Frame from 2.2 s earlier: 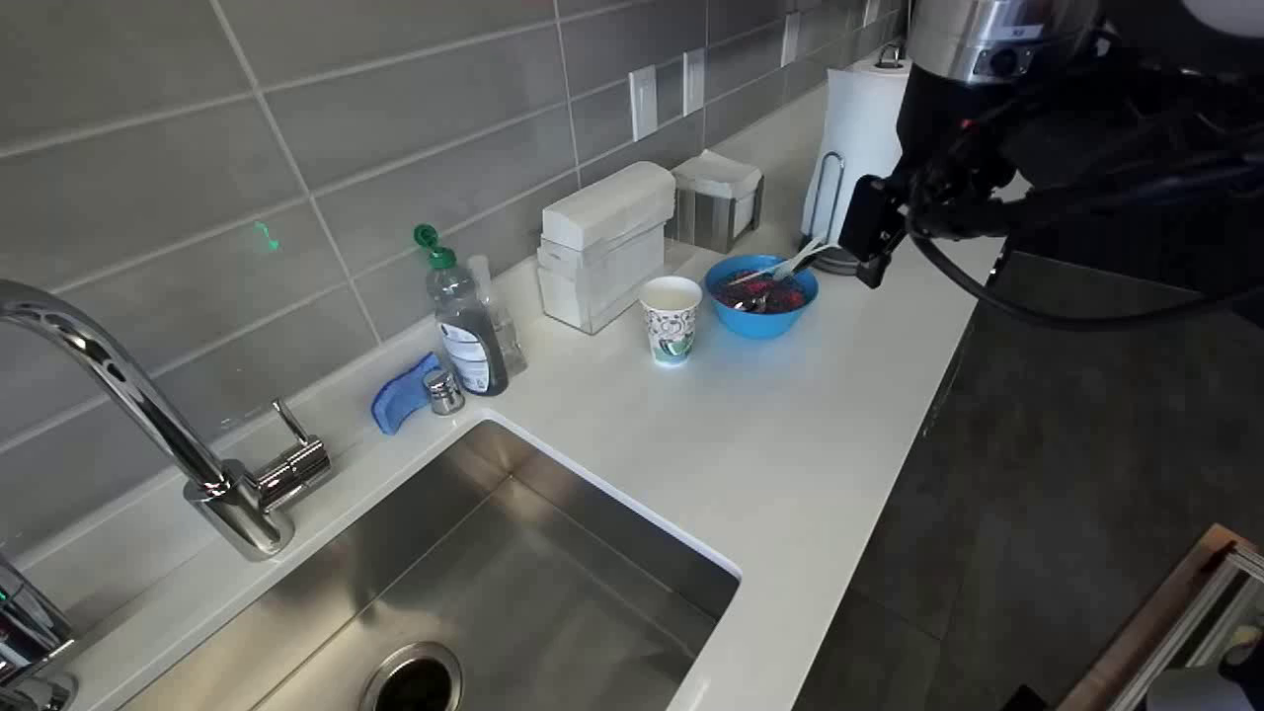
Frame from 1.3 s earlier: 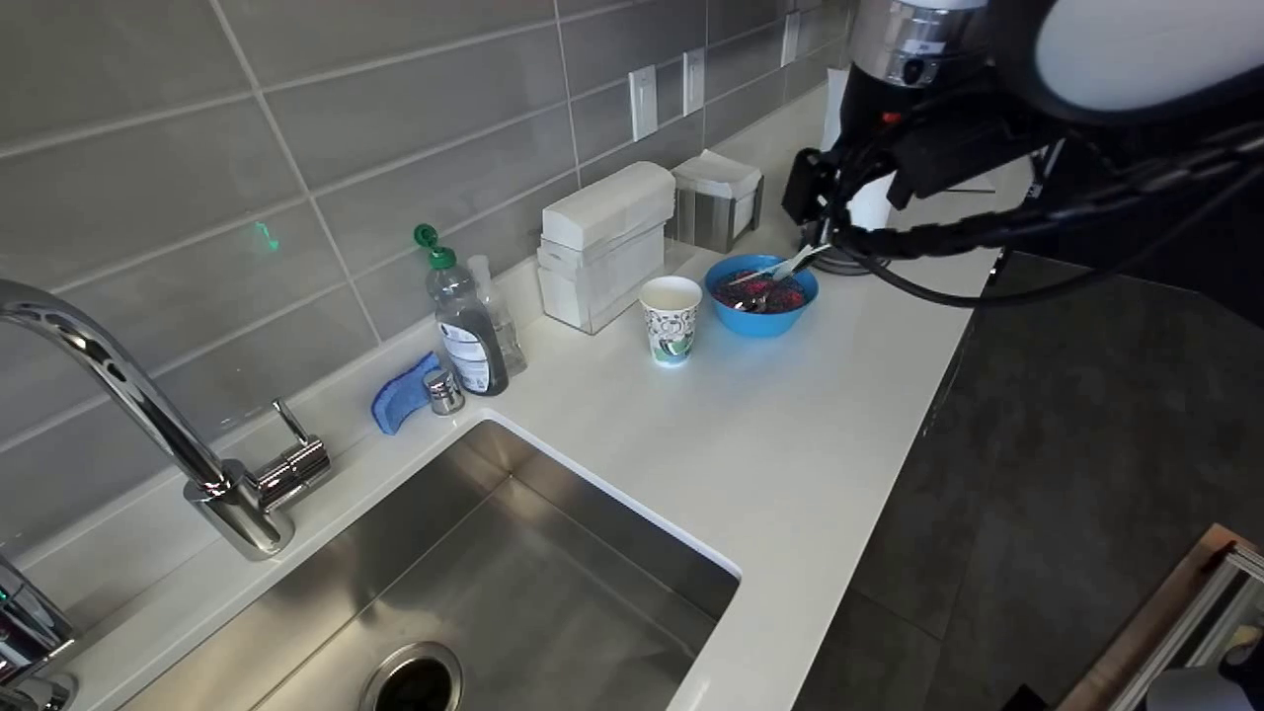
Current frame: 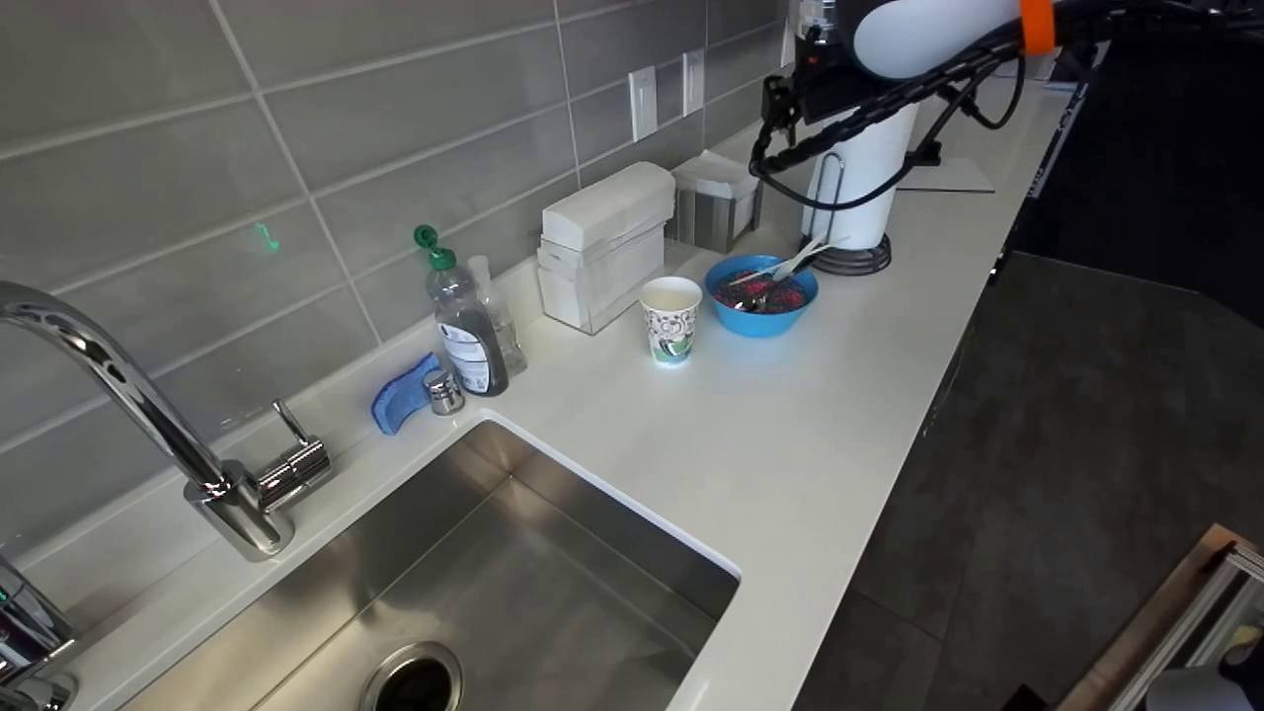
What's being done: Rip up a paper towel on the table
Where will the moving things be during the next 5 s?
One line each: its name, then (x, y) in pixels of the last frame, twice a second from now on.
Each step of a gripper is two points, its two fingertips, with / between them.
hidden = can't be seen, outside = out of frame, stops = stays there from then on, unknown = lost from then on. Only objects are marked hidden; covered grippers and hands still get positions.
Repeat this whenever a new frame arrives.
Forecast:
gripper: (863, 110)/(794, 137) (845, 71)/(783, 104) (845, 48)/(788, 89) (843, 31)/(790, 78) (838, 30)/(799, 86) (834, 49)/(803, 104) (829, 79)/(814, 104) (838, 102)/(837, 102) (828, 132)/(828, 133) (788, 137)/(787, 138) (789, 156)/(789, 156)

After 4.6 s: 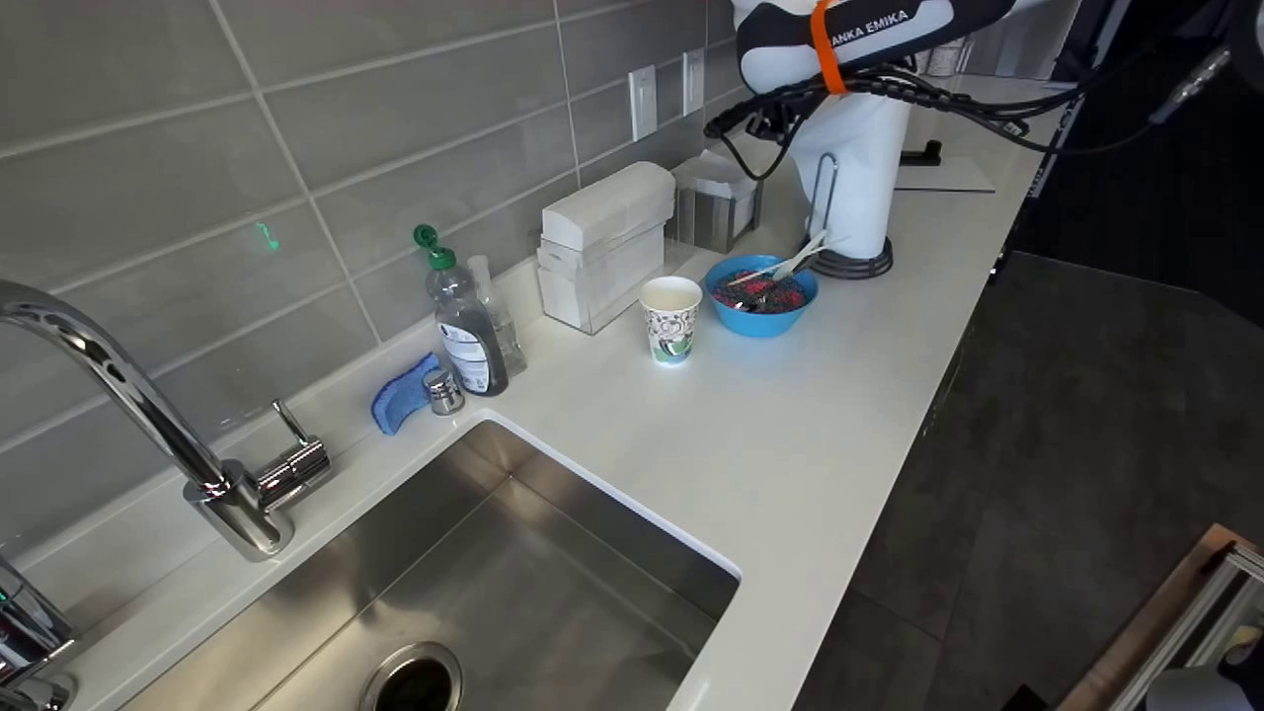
gripper: (787, 140)/(787, 141) (790, 156)/(789, 157) (781, 143)/(781, 143) (760, 141)/(759, 141) (762, 138)/(761, 138) (774, 130)/(774, 130) (788, 115)/(788, 115) (803, 108)/(802, 108) (805, 107)/(805, 107) (768, 81)/(768, 81) (752, 92)/(751, 92)

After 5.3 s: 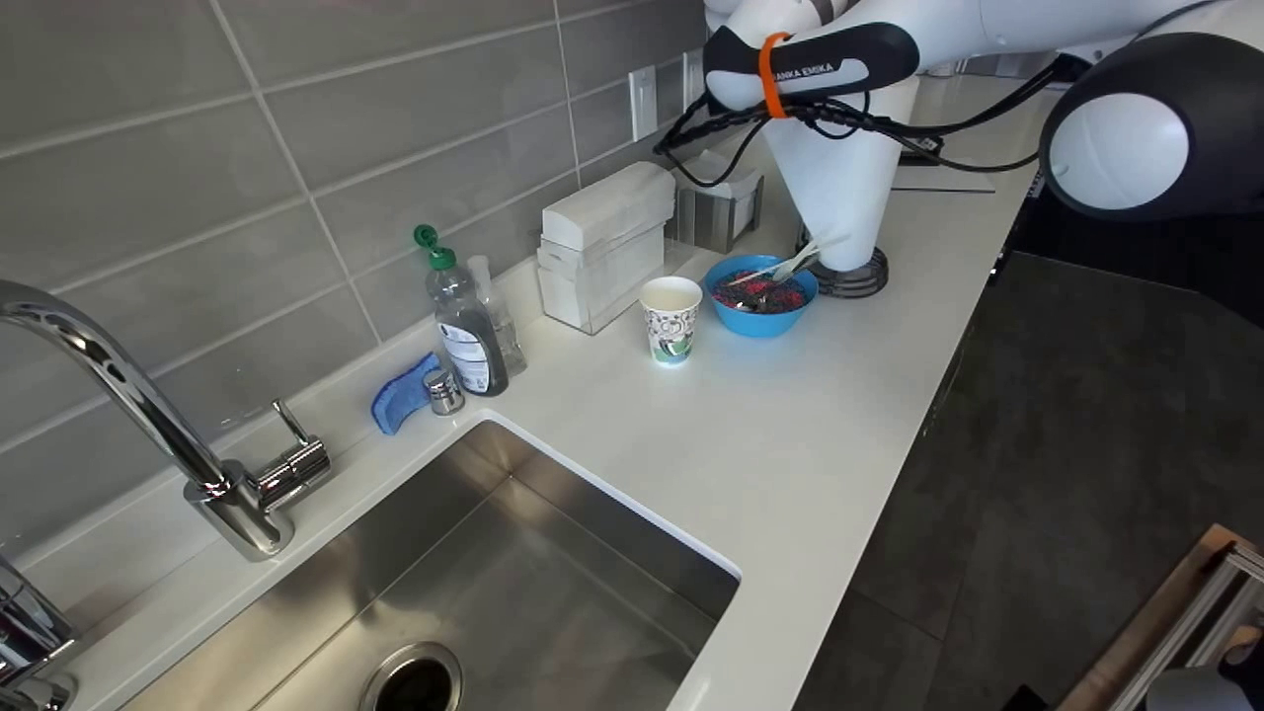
white paper towel sheet: (816, 162) (812, 162) (814, 158) (816, 156) (828, 158) (839, 168) (849, 179) (855, 191) (847, 185) (829, 164) (813, 156)
paper towel roll on wire holder: (861, 180) (863, 179) (869, 176) (875, 174) (879, 174) (883, 175) stops
gripper: (756, 108)/(755, 108) (751, 141)/(751, 141) (760, 156)/(759, 156) (776, 170)/(776, 171) (795, 185)/(794, 186) (812, 196)/(811, 196) (821, 216)/(821, 216) (824, 234)/(823, 235) (817, 236)/(816, 236) (786, 195)/(785, 195) (757, 176)/(757, 176)

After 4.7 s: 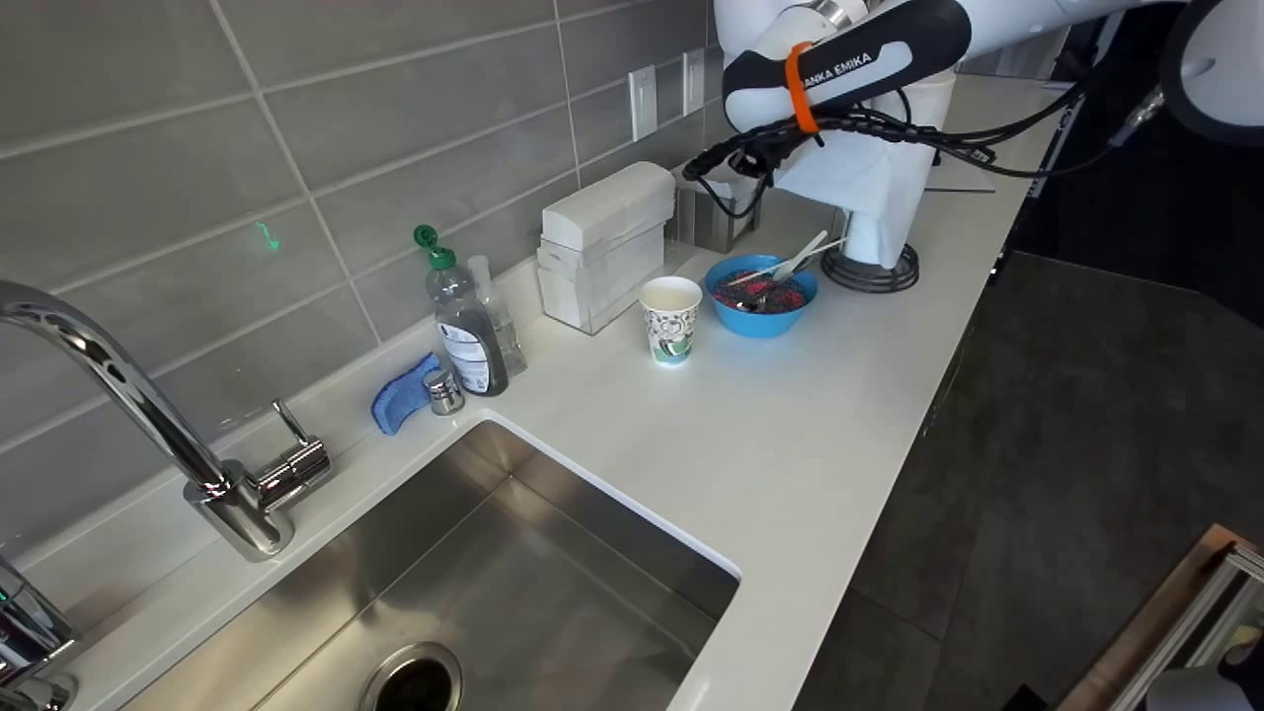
white paper towel sheet: (820, 154) (808, 158) (797, 160) (787, 165) (770, 175) (753, 185) (731, 196) (712, 160) (735, 124) (748, 159) (760, 196)
gripper: (772, 180)/(771, 180) (747, 180)/(747, 180) (731, 188)/(730, 188) (720, 187)/(719, 187) (705, 188)/(704, 189) (689, 185)/(689, 185) (682, 156)/(681, 156) (683, 74)/(683, 74) (732, 19)/(732, 19) (767, 47)/(766, 47) (780, 74)/(779, 74)

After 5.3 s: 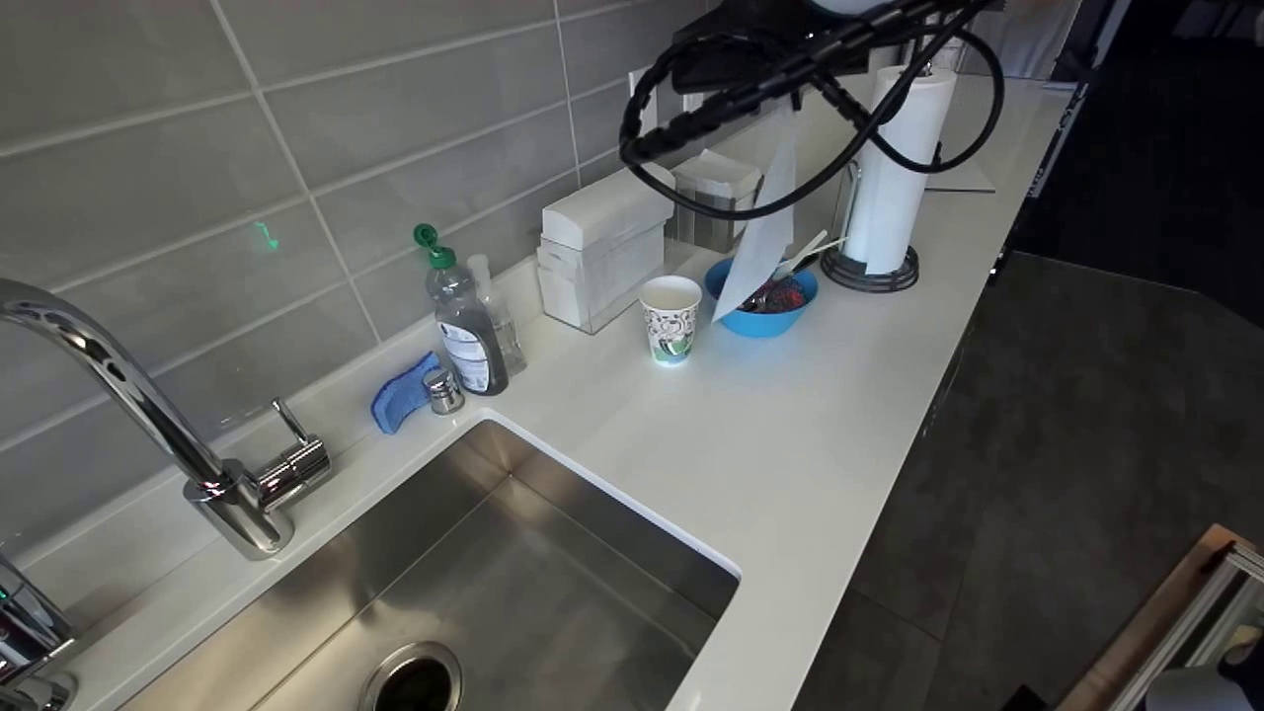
white paper towel sheet: (762, 225) (823, 238) (820, 271) (808, 298) (792, 310) (710, 352) (662, 346) (621, 335) (589, 330) (622, 360) (655, 391)
gripper: (796, 97)/(795, 97) (847, 117)/(847, 117) (834, 169)/(833, 170) (826, 200)/(825, 201) (817, 203)/(817, 204) (748, 263)/(747, 263) (648, 290)/(647, 290) (574, 254)/(573, 254) (561, 206)/(560, 205) (650, 282)/(649, 282) (741, 340)/(741, 340)

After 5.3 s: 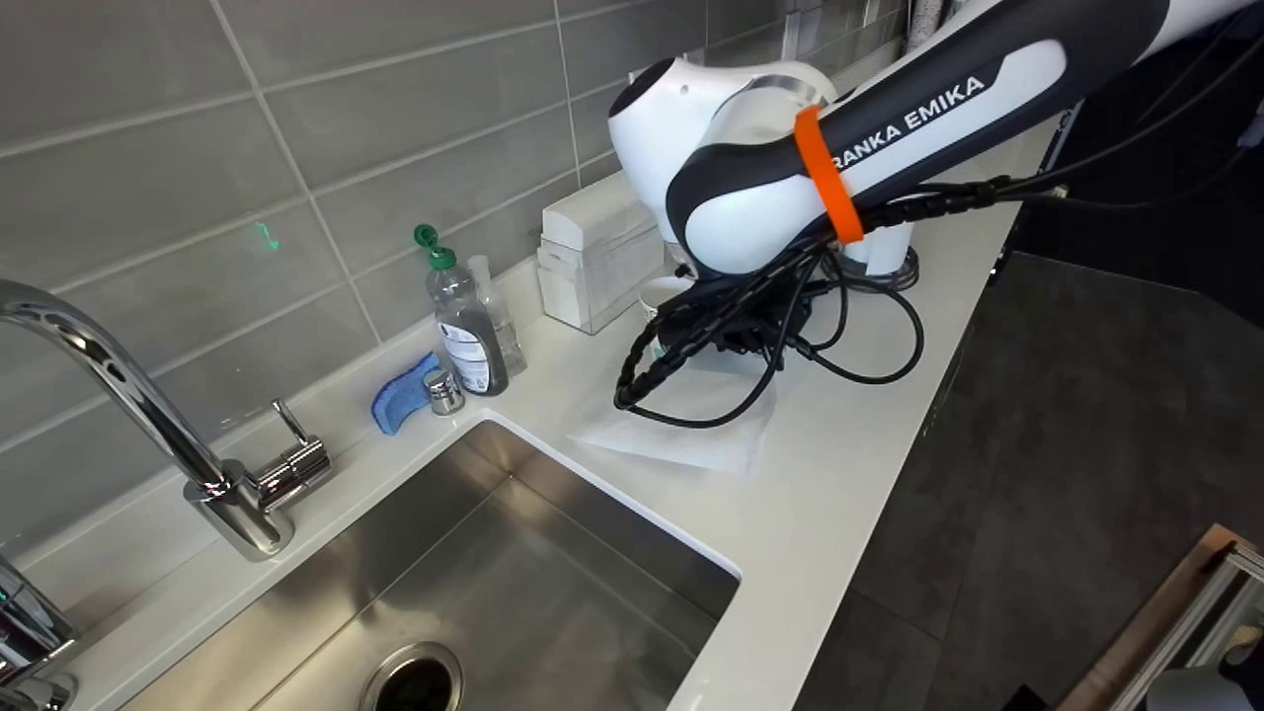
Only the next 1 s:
white paper towel sheet: (677, 411) (692, 439) (703, 452)
gripper: (780, 360)/(779, 360) (794, 382)/(782, 386) (822, 313)/(766, 341)

